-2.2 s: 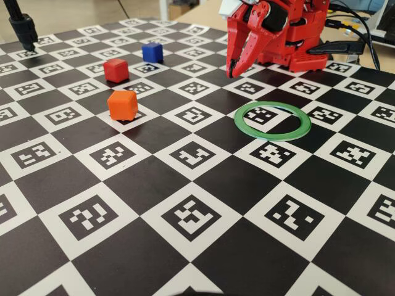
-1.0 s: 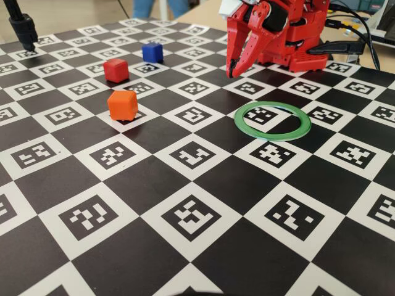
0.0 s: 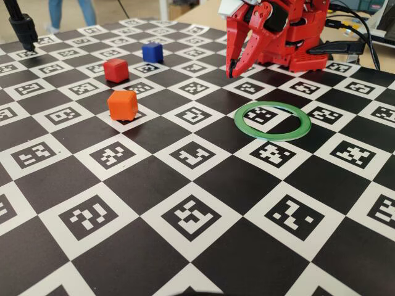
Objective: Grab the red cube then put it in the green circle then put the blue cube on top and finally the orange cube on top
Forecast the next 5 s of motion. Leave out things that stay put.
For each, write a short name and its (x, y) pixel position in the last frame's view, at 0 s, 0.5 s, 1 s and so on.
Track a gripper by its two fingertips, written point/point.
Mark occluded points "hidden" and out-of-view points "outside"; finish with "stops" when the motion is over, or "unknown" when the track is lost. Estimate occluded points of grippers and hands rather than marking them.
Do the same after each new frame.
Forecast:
red robot gripper: (235, 76)/(229, 76) (236, 76)/(230, 77) (240, 63)/(235, 64) (244, 50)/(239, 51) (227, 27)/(224, 26) outside outside outside outside (87, 28)/(121, 25) (87, 54)/(129, 48)

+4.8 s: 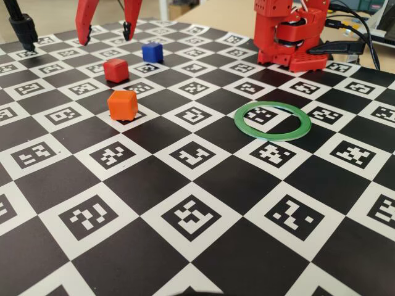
red cube: (116, 70) (116, 70) (116, 70) (116, 70) (116, 70) (117, 70) (119, 69) (123, 62) (138, 29) (174, 1) hidden
red robot gripper: (84, 44)/(128, 39) (91, 67)/(132, 61) (90, 78)/(130, 72) (91, 78)/(130, 72) (93, 79)/(130, 72) (98, 80)/(130, 72) (107, 80)/(130, 72) (116, 74)/(134, 66) (130, 41)/(149, 33) (165, 9)/(185, 3) outside

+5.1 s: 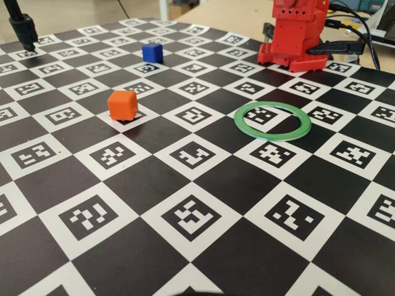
red cube: hidden (295, 12) (283, 46) (277, 70) (277, 86) (277, 102) (276, 109) stops
red robot gripper: outside (288, 30)/(302, 18) (273, 64)/(291, 51) (267, 86)/(287, 73) (269, 102)/(286, 88) (270, 118)/(285, 104) (271, 124)/(285, 110) (271, 124)/(285, 110) (269, 125)/(285, 110) (265, 128)/(285, 110) (260, 114)/(283, 96)

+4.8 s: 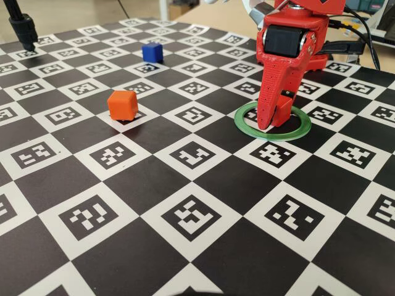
red robot gripper: (262, 129)/(285, 109) (255, 91)/(281, 76) (249, 49)/(278, 39) (233, 7)/(269, 0) outside outside outside outside (133, 52)/(166, 46) (132, 59)/(164, 52) (133, 61)/(164, 54)

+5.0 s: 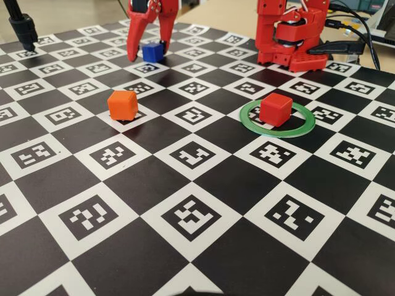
blue cube: (152, 52) (152, 52) (152, 52) (154, 52) (162, 45) (179, 17) (207, 2) (238, 5) (267, 12) (280, 32) (281, 61)
red robot gripper: (133, 61)/(164, 54) (137, 62)/(162, 54) (143, 63)/(161, 54) (149, 62)/(161, 54) (156, 55)/(167, 47) (172, 27)/(185, 20) (198, 12)/(214, 5) (226, 17)/(247, 8) (251, 27)/(277, 16) (264, 49)/(290, 36) (268, 78)/(290, 64)

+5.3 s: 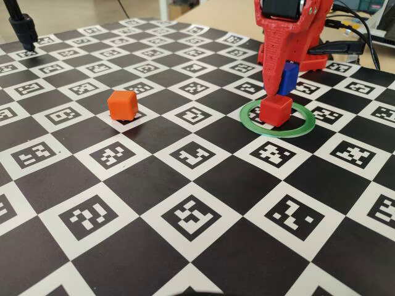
blue cube: (282, 78) (281, 86) stops
red robot gripper: (271, 96)/(291, 81) (270, 103)/(289, 88) (266, 107)/(289, 90) (257, 109)/(287, 86) (245, 96)/(279, 72) (212, 55)/(252, 42) (153, 20)/(205, 19) (99, 56)/(160, 49) (80, 86)/(141, 75) (86, 106)/(144, 93) (89, 120)/(145, 105)

